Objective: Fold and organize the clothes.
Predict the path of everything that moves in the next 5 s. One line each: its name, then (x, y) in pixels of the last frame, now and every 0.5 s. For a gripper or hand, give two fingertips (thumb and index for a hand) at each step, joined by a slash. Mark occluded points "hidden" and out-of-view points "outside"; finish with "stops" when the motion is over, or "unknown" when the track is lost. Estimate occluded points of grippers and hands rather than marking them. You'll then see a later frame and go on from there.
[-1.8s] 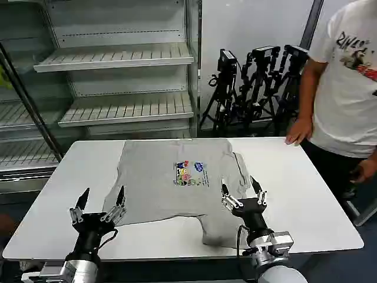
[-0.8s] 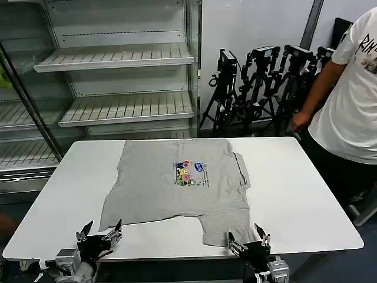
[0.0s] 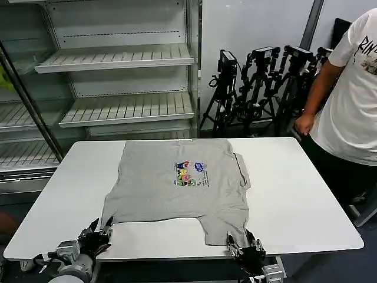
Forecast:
gray printed T-shirt: (180, 185) (180, 185) (181, 189) (181, 194) (182, 188) (182, 184) (181, 181) stops
hand on the left: (305, 134)/(298, 131) (305, 138)/(300, 136) (297, 137)/(291, 136) (299, 141)/(290, 141) stops
robot's left gripper: (106, 221)/(107, 221) (109, 222)/(109, 222) (102, 220)/(103, 220) (91, 223)/(92, 223) (94, 211)/(95, 211) (100, 202)/(100, 202) (101, 194)/(102, 194) (98, 188)/(114, 191) (95, 188)/(117, 191) (94, 196)/(117, 199) (104, 206)/(111, 206)
robot's right gripper: (236, 234)/(236, 234) (238, 230)/(238, 230) (249, 226)/(249, 226) (255, 221)/(255, 221) (253, 203)/(253, 203) (243, 188)/(243, 188) (235, 181)/(235, 181) (229, 178)/(229, 178) (221, 181)/(239, 176) (229, 186)/(249, 181) (234, 200)/(253, 196)

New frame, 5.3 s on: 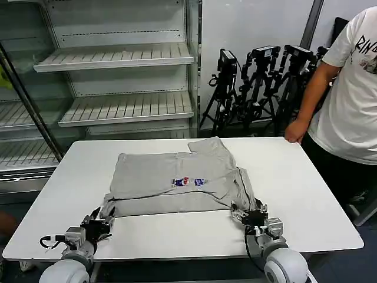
gray printed T-shirt: (181, 180) (181, 186) (181, 191) (183, 203) (184, 208) stops
hand on the left: (299, 143)/(290, 141) (300, 143)/(290, 141) (300, 143)/(290, 141) (300, 143)/(290, 141) (300, 143)/(290, 141) (300, 143)/(290, 141) (300, 143)/(290, 141) (300, 143)/(291, 141) (301, 140)/(293, 139) (304, 135)/(298, 134) (307, 131)/(303, 129)
robot's left gripper: (107, 208)/(108, 208) (107, 210)/(108, 210) (106, 217)/(107, 217) (91, 234)/(113, 235) (83, 232)/(110, 233) (80, 203)/(106, 203) (88, 177)/(110, 178) (98, 169)/(118, 169) (109, 170)/(127, 170) (121, 174)/(121, 174) (122, 174)/(123, 174)
robot's right gripper: (242, 201)/(242, 201) (243, 203)/(243, 203) (249, 212)/(249, 212) (246, 228)/(268, 223) (252, 215)/(276, 210) (244, 185)/(266, 182) (224, 159)/(243, 156) (215, 148)/(232, 145) (215, 155)/(232, 153) (222, 156)/(222, 156) (220, 157)/(220, 157)

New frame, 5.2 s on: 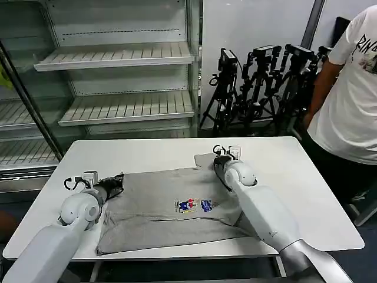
gray printed T-shirt: (183, 206) (184, 206) (184, 205) (184, 204) (184, 208) (183, 205) (183, 204) (183, 210) (183, 216) stops
robot's left gripper: (122, 173)/(122, 173) (118, 168)/(119, 168) (115, 167)/(116, 167) (114, 172)/(115, 172) (117, 181)/(118, 181) (108, 173)/(109, 173) (104, 171)/(105, 171) (112, 183)/(112, 183) (113, 195)/(114, 195) (112, 201)/(113, 201) (113, 204)/(113, 204)
robot's right gripper: (220, 155)/(220, 155) (221, 145)/(221, 145) (225, 144)/(225, 144) (238, 151)/(238, 151) (247, 167)/(247, 167) (242, 156)/(242, 156) (242, 152)/(242, 152) (249, 170)/(249, 170) (249, 182)/(249, 182) (246, 186)/(246, 186) (246, 188)/(246, 188)

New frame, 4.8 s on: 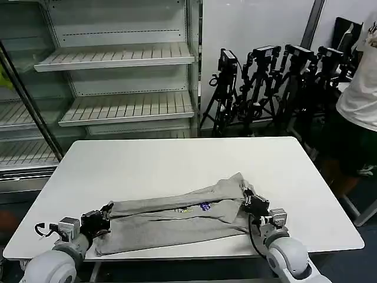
gray printed T-shirt: (182, 218) (182, 219) (182, 219) (182, 219) (182, 219) (182, 219) (182, 219) (182, 219) (183, 219) (183, 219) (155, 219)
robot's left gripper: (111, 202)/(112, 202) (113, 208)/(114, 208) (100, 211)/(122, 214) (90, 206)/(113, 207) (80, 204)/(105, 201) (79, 205)/(104, 200) (83, 209)/(106, 203) (97, 219)/(118, 212) (112, 219)/(113, 219) (115, 220)/(115, 220) (97, 217)/(97, 217)
robot's right gripper: (245, 188)/(245, 188) (247, 190)/(247, 190) (238, 191)/(257, 188) (237, 188)/(258, 183) (220, 184)/(242, 177) (225, 186)/(247, 180) (230, 188)/(253, 182) (237, 189)/(261, 184) (240, 191)/(264, 186) (243, 190)/(268, 185) (245, 189)/(270, 185)

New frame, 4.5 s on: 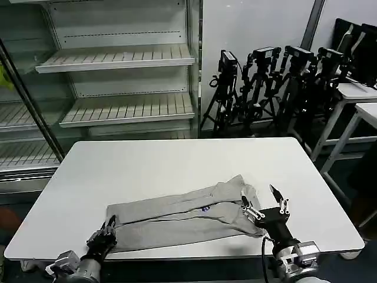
gray printed T-shirt: (183, 219) (155, 219) (134, 219) (141, 218) (158, 216) (168, 215) stops
robot's left gripper: (115, 220)/(115, 220) (97, 217)/(97, 217) (54, 202)/(55, 201) (85, 183)/(85, 183) (138, 178)/(138, 178) (168, 192)/(177, 182) (183, 192)/(194, 182) (154, 192)/(167, 183) (122, 206)/(137, 198) (125, 213)/(138, 205) (135, 208)/(142, 202)
robot's right gripper: (243, 190)/(268, 185) (245, 189)/(270, 185) (246, 189)/(271, 185) (249, 193)/(274, 189) (255, 192)/(279, 188) (259, 191)/(284, 188) (259, 191)/(283, 188) (255, 190)/(279, 187) (253, 190)/(277, 187) (257, 191)/(281, 187) (259, 191)/(284, 188)

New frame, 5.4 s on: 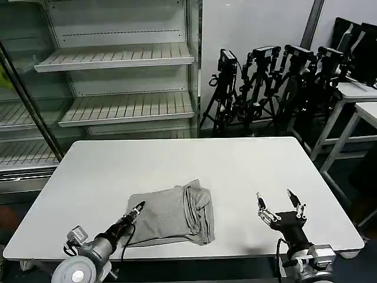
gray printed T-shirt: (169, 216) (168, 215) (150, 214) (80, 207) (87, 202) (139, 193) (167, 190) (171, 191) stops
robot's left gripper: (138, 204)/(138, 204) (136, 200)/(137, 199) (122, 199)/(123, 199) (54, 189)/(55, 188) (77, 170)/(78, 170) (159, 171)/(160, 170) (196, 174)/(212, 168) (190, 157)/(208, 154) (134, 165)/(156, 163) (107, 179)/(134, 178) (101, 182)/(129, 182)
robot's right gripper: (260, 192)/(285, 190) (262, 193)/(288, 191) (263, 192)/(289, 190) (257, 190)/(282, 188) (257, 190)/(282, 188) (263, 191)/(289, 190) (265, 192)/(291, 191) (264, 188)/(290, 186) (256, 186)/(282, 184) (245, 184)/(270, 182) (236, 184)/(260, 181)

